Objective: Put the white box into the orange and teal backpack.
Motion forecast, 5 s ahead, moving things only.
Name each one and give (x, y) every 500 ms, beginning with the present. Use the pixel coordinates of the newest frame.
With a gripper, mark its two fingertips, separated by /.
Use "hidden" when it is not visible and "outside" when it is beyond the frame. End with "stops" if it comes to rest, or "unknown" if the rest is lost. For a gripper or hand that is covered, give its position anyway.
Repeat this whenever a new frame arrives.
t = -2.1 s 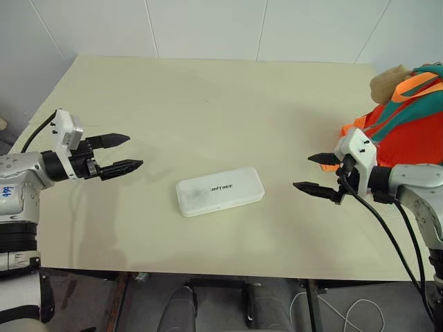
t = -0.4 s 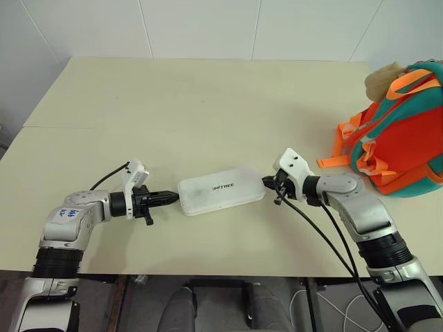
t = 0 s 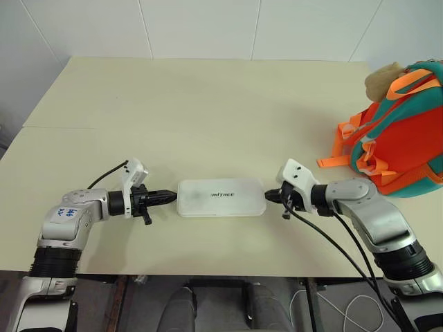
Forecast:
white box: (221, 197) (225, 210) (225, 210) (225, 210) (226, 210) (229, 210) (232, 209) (233, 207) (226, 201) (221, 176) (216, 176)
left gripper: (176, 194)/(177, 197) (179, 201)/(180, 203) (164, 195)/(167, 198) (155, 189)/(166, 197) (169, 197)/(178, 198) (188, 205)/(199, 197) (196, 204)/(205, 199) (204, 204)/(209, 201) (198, 200)/(202, 196) (195, 179)/(198, 176) (190, 181)/(194, 176)
right gripper: (266, 193)/(264, 195) (271, 210)/(270, 212) (287, 203)/(284, 211) (298, 188)/(288, 215) (295, 189)/(284, 216) (288, 189)/(278, 214) (288, 188)/(278, 214) (288, 188)/(279, 214) (330, 160)/(305, 178) (377, 140)/(352, 150) (381, 106)/(362, 109)

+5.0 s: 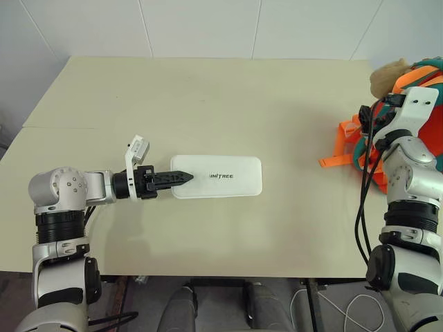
white box: (216, 176) (188, 159) (150, 127) (143, 111) (139, 88) (141, 99) (166, 114) (208, 131) (237, 144) hidden hidden
orange and teal backpack: (408, 129) (392, 121) (318, 113) (273, 133) (271, 146) (272, 145) (275, 143) (275, 145) (274, 145) (271, 145) (270, 142)
tan plush zipper charm: (389, 80) (363, 79) (260, 82) (216, 127) (214, 152) (217, 150) (221, 148) (222, 156) (221, 156) (219, 156) (220, 152)
left gripper: (190, 181)/(194, 176) (165, 165)/(167, 160) (131, 134)/(133, 129) (123, 121)/(125, 115) (111, 105)/(113, 99) (107, 111)/(108, 111) (133, 109)/(136, 121) (183, 117)/(182, 134) (224, 131)/(221, 146) (214, 132)/(211, 154) (199, 130)/(197, 166)
right gripper: (381, 106)/(362, 109) (345, 88)/(341, 90) (261, 87)/(257, 90) (237, 132)/(234, 137) (244, 172)/(242, 180) (247, 171)/(245, 178) (249, 169)/(247, 175) (249, 168)/(247, 174) (248, 167)/(246, 173) (246, 168)/(243, 173) (245, 165)/(242, 170)

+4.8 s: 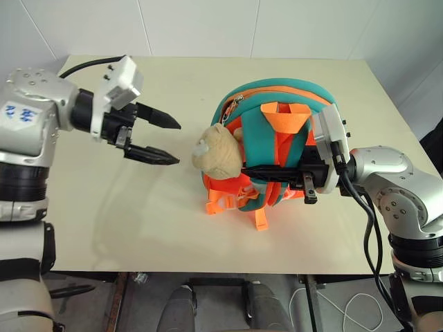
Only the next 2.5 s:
orange and teal backpack: (271, 142) (270, 142) (269, 146) (262, 147) stops
tan plush zipper charm: (219, 152) (223, 153) (212, 140) (190, 128) (170, 142) (183, 176)
left gripper: (181, 127)/(179, 161) (225, 135)/(224, 172) (210, 129)/(212, 147) (185, 116)/(186, 127) (165, 134)/(167, 142) (182, 167)/(185, 176)
right gripper: (244, 165)/(241, 171) (246, 165)/(243, 170) (242, 171)/(239, 177) (239, 173)/(237, 178) (239, 176)/(237, 182) (242, 176)/(239, 181)

